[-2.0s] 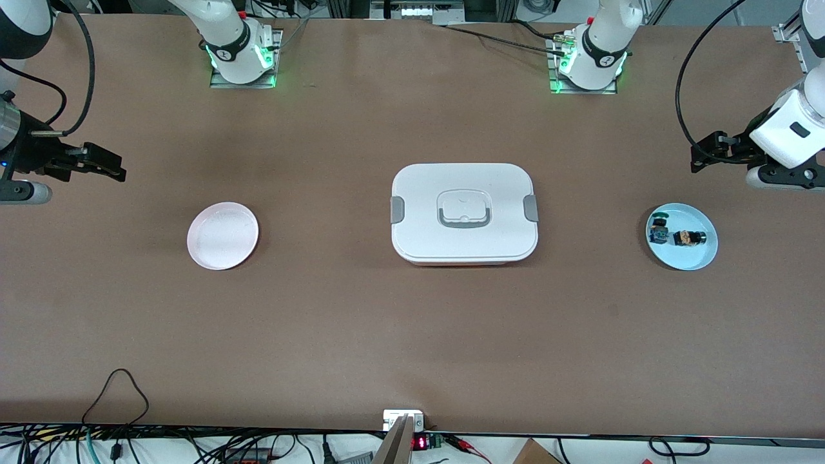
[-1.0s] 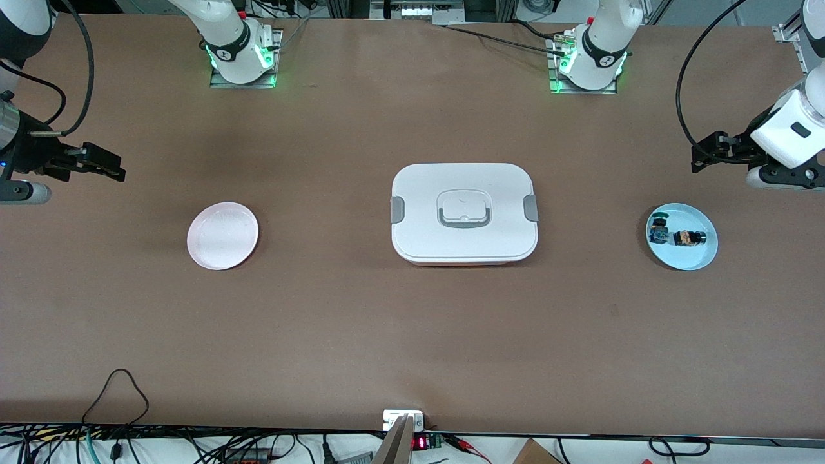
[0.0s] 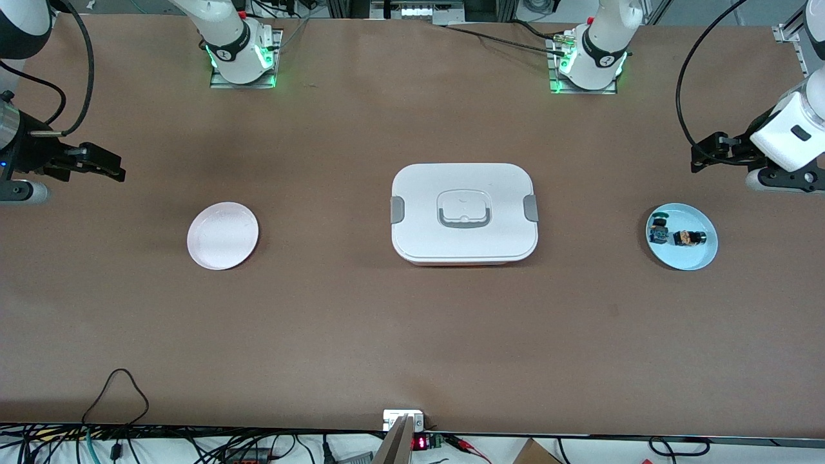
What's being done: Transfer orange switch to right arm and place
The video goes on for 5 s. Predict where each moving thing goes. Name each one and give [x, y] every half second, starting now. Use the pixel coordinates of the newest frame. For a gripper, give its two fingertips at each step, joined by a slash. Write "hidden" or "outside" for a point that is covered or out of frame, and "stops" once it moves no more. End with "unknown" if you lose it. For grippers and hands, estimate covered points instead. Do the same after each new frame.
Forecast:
robot's left gripper: [694, 168]/[746, 172] [691, 173]/[743, 177] [699, 178]/[747, 178] [711, 215]/[752, 211] [687, 240]/[723, 237] [679, 245]/[713, 243] [674, 242]/[708, 241] [673, 239]/[705, 237] [679, 242]/[704, 242] [700, 250]/[729, 253] [687, 237]/[715, 245]

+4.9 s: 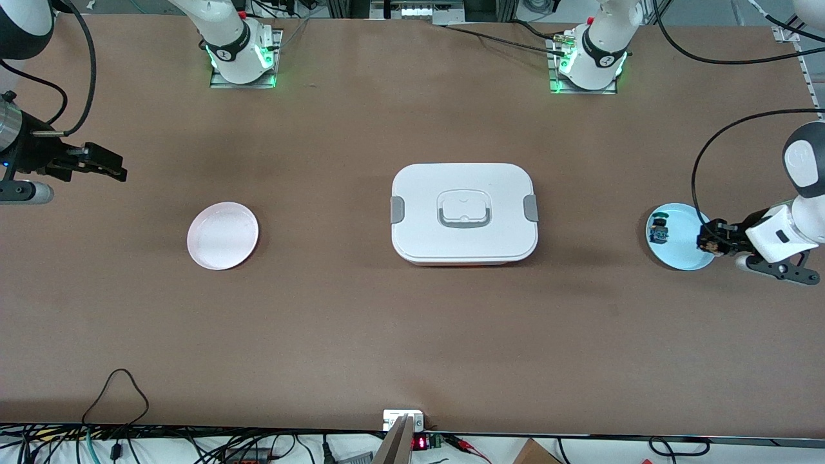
orange and black switch: [708, 238] [647, 224] [591, 210] [543, 198] [504, 189] [460, 181] [415, 172] [410, 171] [406, 169] [401, 167] [400, 166]
robot's left gripper: [700, 241]/[729, 249] [642, 218]/[660, 234] [587, 195]/[593, 224] [545, 172]/[540, 210] [488, 169]/[484, 210] [408, 145]/[405, 185] [407, 152]/[405, 192] [407, 152]/[404, 191] [405, 151]/[403, 191] [398, 147]/[395, 187] [397, 149]/[395, 188]
robot's right gripper: [72, 177]/[123, 177] [72, 177]/[123, 177] [72, 177]/[123, 177] [95, 176]/[141, 173] [167, 173]/[194, 161] [250, 183]/[248, 171] [306, 179]/[300, 170] [355, 176]/[351, 167] [385, 175]/[380, 166] [401, 184]/[397, 176] [405, 179]/[402, 174]

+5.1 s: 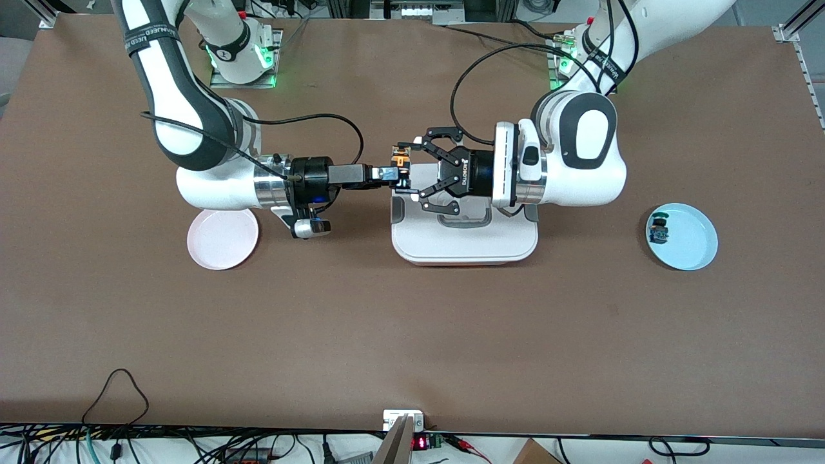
orange and black switch: [400, 166] [400, 166] [400, 166] [400, 166] [400, 166] [396, 165] [358, 172] [297, 183] [245, 188] [224, 209] [204, 229]
robot's left gripper: [397, 149]/[395, 188] [397, 149]/[395, 189] [397, 149]/[395, 189] [396, 147]/[394, 188] [403, 144]/[401, 197] [447, 146]/[440, 201] [492, 138]/[485, 189] [535, 154]/[547, 197] [601, 164]/[632, 199] [645, 160]/[701, 169] [683, 160]/[739, 160]
robot's right gripper: [405, 178]/[402, 173] [405, 176]/[402, 170] [412, 170]/[410, 165] [412, 167]/[411, 164] [412, 166]/[411, 163] [411, 166]/[409, 162] [372, 177]/[369, 173] [304, 182]/[306, 176] [247, 187]/[254, 178] [204, 211]/[214, 198] [196, 237]/[203, 221]

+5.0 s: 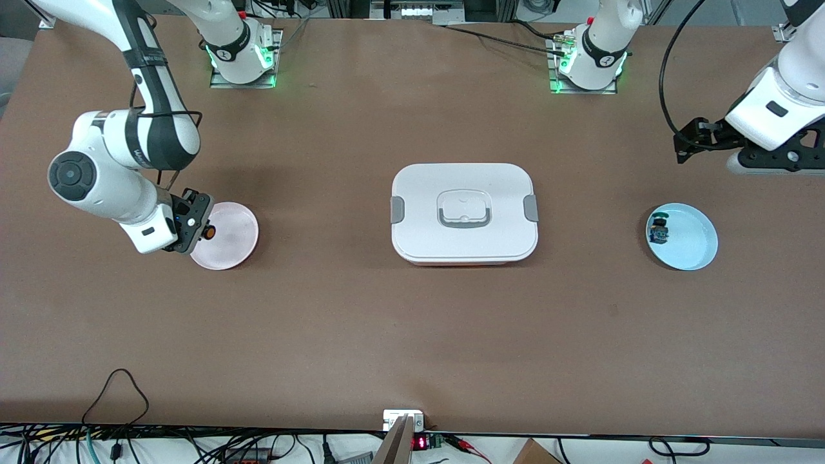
orange and black switch: [202, 231] [214, 232] [221, 232] stops
robot's right gripper: [196, 238]/[204, 222] [210, 243]/[214, 229] [217, 241]/[219, 227] [222, 240]/[224, 227] [215, 249]/[221, 219] [188, 260]/[198, 224] [158, 249]/[185, 213] [163, 211]/[204, 192] [114, 180]/[165, 174] [47, 175]/[97, 177] [71, 176]/[119, 176]

